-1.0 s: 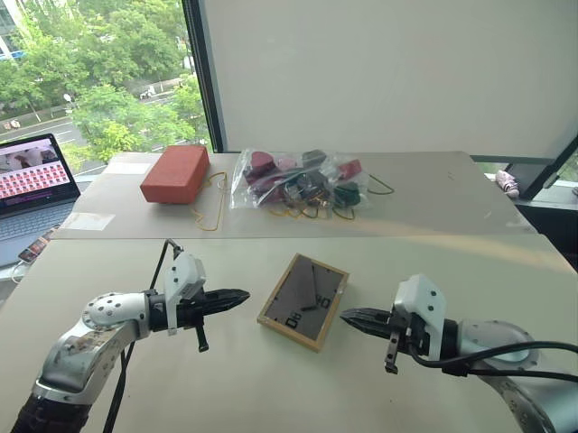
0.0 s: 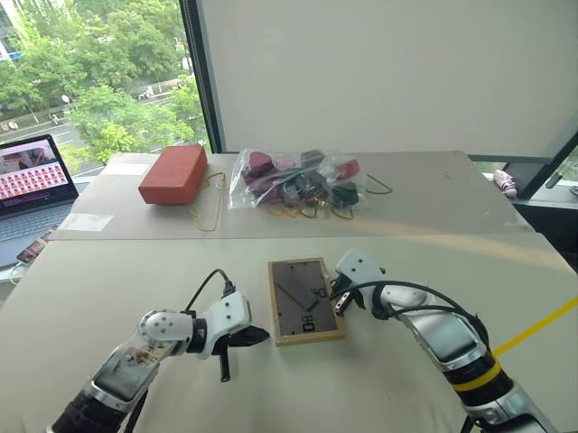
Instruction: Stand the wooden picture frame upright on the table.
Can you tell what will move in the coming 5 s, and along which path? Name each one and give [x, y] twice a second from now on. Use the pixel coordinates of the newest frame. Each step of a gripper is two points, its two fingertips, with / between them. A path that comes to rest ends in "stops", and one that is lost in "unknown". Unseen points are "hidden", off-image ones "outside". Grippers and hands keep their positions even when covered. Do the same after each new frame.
wooden picture frame: [305, 301] [306, 301] [291, 298] [286, 292] [289, 293] [291, 294] [297, 296] [296, 296] [293, 295] [291, 292] [307, 273]
left gripper: [269, 334]/[269, 336] [262, 306]/[257, 327] [280, 290]/[273, 318] [280, 293]/[276, 307] [282, 295]/[278, 309] [285, 296]/[281, 309] [292, 298]/[288, 311] [291, 297]/[287, 311] [287, 296]/[283, 310] [284, 292]/[280, 307] [238, 253]/[258, 290]
right gripper: [329, 282]/[329, 286] [336, 303]/[337, 307] [322, 312]/[322, 316] [344, 285]/[344, 288] [270, 271]/[288, 255] [265, 285]/[273, 276] [286, 279]/[294, 265] [345, 276]/[358, 263] [315, 282]/[323, 303] [304, 289]/[308, 309] [319, 269]/[319, 284]

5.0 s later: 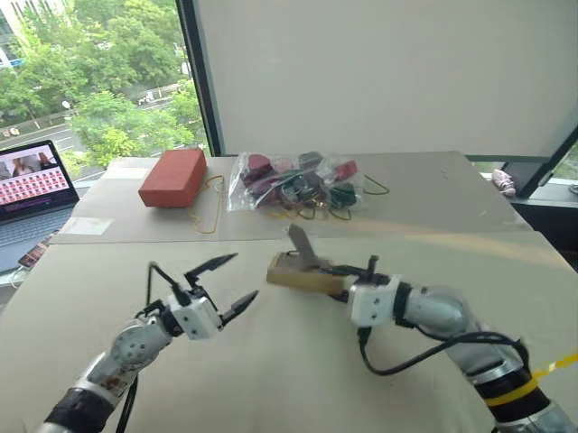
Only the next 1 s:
wooden picture frame: [307, 273] [315, 223] [316, 253]
left gripper: [238, 253]/[258, 290] [225, 259]/[256, 290] [229, 257]/[261, 290]
right gripper: [319, 269]/[319, 284] [324, 226]/[329, 224] [324, 255]/[331, 249]

